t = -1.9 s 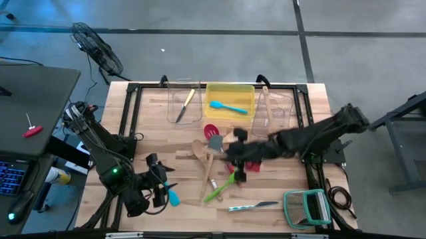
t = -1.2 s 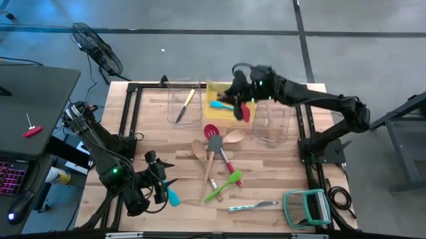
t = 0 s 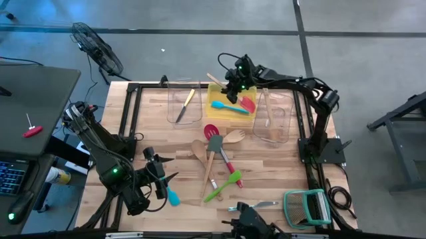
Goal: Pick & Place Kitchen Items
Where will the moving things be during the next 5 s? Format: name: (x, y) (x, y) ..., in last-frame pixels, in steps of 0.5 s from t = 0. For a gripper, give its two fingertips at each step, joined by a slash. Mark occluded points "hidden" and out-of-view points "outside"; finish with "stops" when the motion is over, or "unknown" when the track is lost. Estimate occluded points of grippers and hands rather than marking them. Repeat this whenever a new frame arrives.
red spatula with wooden handle: (234, 94) (231, 100) (230, 103) stops
green silicone spoon: (224, 185) (224, 185) (224, 185) (224, 185) (224, 185) (224, 185) (224, 185) (224, 185) (224, 182) (225, 178) (225, 173)
robot's left gripper: (175, 160)/(179, 173) (175, 161)/(179, 174) (175, 161)/(179, 174) (175, 163)/(179, 175) (180, 159)/(186, 170) (190, 175)/(195, 186) (191, 179)/(197, 189) (192, 179)/(197, 190) (193, 178)/(197, 190) (193, 178)/(197, 190) (193, 174)/(197, 185)
robot's right gripper: (221, 91)/(222, 89) (223, 93)/(224, 90) (218, 96)/(221, 88) (226, 126)/(224, 114) (242, 174)/(235, 162) (234, 193)/(226, 183) (228, 188)/(222, 179) (229, 189)/(223, 181) (227, 183)/(226, 183) (230, 183)/(230, 182) (228, 171)/(228, 170)

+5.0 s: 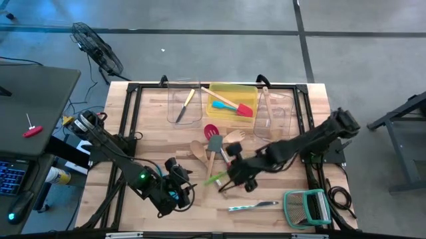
green silicone spoon: (225, 173) (224, 111) (228, 95) (230, 100) (230, 103) (230, 105) stops
robot's left gripper: (193, 174)/(197, 185) (190, 162)/(195, 174) (183, 153)/(188, 165) (178, 146)/(183, 158) (178, 147)/(182, 158) (177, 156)/(182, 167) (187, 176)/(190, 188) (188, 177)/(191, 189) (189, 178)/(191, 190) stops
robot's right gripper: (228, 171)/(228, 170) (226, 114)/(226, 113) (227, 98)/(227, 97) (230, 103)/(231, 101) (228, 109)/(232, 98) (236, 146)/(234, 131) (249, 199)/(245, 183) (242, 216)/(238, 202) (241, 216)/(239, 202) (242, 208)/(241, 198) (243, 200)/(243, 199)

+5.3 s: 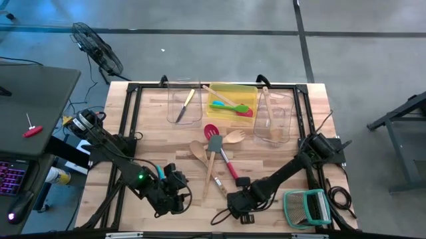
knife with teal patterned handle: (253, 206) (252, 204) (242, 200) (226, 200) (214, 192) (213, 189) (213, 185) (196, 147) (182, 110) (187, 102) (189, 101)
robot's left gripper: (189, 183)/(192, 194) (190, 182)/(192, 195) (197, 179)/(197, 192) (209, 189)/(208, 204) (212, 189)/(211, 205) (216, 184)/(216, 195) (216, 188)/(216, 189) (206, 152)/(206, 153) (190, 89)/(191, 90) (189, 85)/(190, 85) (192, 91)/(193, 91)
robot's right gripper: (243, 200)/(243, 199) (239, 201)/(239, 200) (225, 205)/(225, 204) (210, 207)/(210, 206) (201, 198)/(201, 197) (200, 197)/(199, 196) (202, 201)/(201, 191) (231, 194)/(237, 182) (235, 186)/(243, 176) (234, 181)/(242, 170) (234, 183)/(240, 172)

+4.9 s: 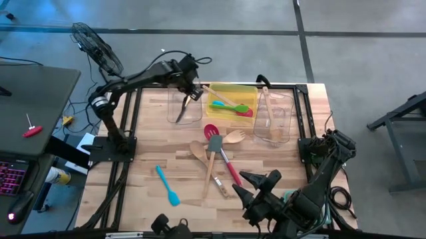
robot's left gripper: (192, 90)/(193, 90) (189, 91)/(194, 94) (185, 90)/(191, 95) (174, 122)/(178, 130) (174, 144)/(178, 154) (184, 166)/(189, 175) (194, 181)/(201, 188) (204, 179)/(211, 185) stops
robot's right gripper: (234, 183)/(240, 172) (234, 184)/(240, 172) (234, 183)/(239, 171) (233, 189)/(227, 176) (224, 193)/(214, 183) (218, 189)/(210, 179) (245, 189)/(238, 178) (260, 202)/(252, 190) (266, 206)/(257, 195) stops

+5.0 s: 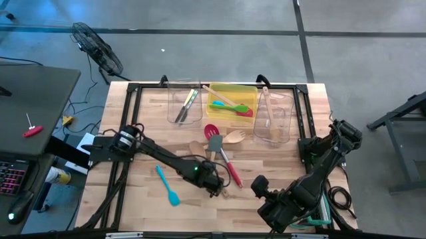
gray spatula with wooden handle: (211, 162) (211, 162) (217, 153) (224, 144) (230, 121) (226, 95) (218, 92) (218, 96) (221, 98) (227, 96) (227, 96)
robot's left gripper: (205, 180)/(212, 185) (204, 180)/(210, 184) (205, 179)/(207, 180) (210, 171)/(212, 173) (208, 132)/(210, 134) (202, 97)/(203, 99) (199, 96)/(199, 98) (202, 94)/(201, 96) (205, 95)/(204, 98) (211, 97)/(211, 99) (212, 97)/(212, 99)
robot's right gripper: (266, 207)/(257, 196) (266, 207)/(257, 196) (266, 207)/(257, 196) (259, 198)/(252, 187) (257, 172)/(259, 158) (260, 172)/(263, 157) (260, 160)/(266, 145) (252, 156)/(260, 142) (251, 157)/(258, 144) stops

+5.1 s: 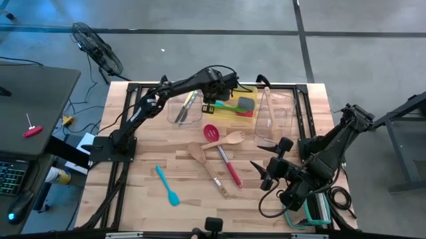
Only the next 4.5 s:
robot's left gripper: (210, 96)/(209, 98) (210, 95)/(210, 99) (213, 84)/(211, 94) (210, 114)/(210, 126) (203, 159)/(204, 172) (181, 185)/(181, 198) (173, 187)/(175, 199) stops
robot's right gripper: (251, 160)/(257, 146) (251, 162)/(257, 148) (251, 162)/(257, 148) (252, 171)/(256, 156) (242, 180)/(246, 166) (221, 186)/(224, 172) (204, 179)/(208, 167) (205, 176)/(210, 165) (207, 172)/(211, 162) (210, 171)/(214, 162)

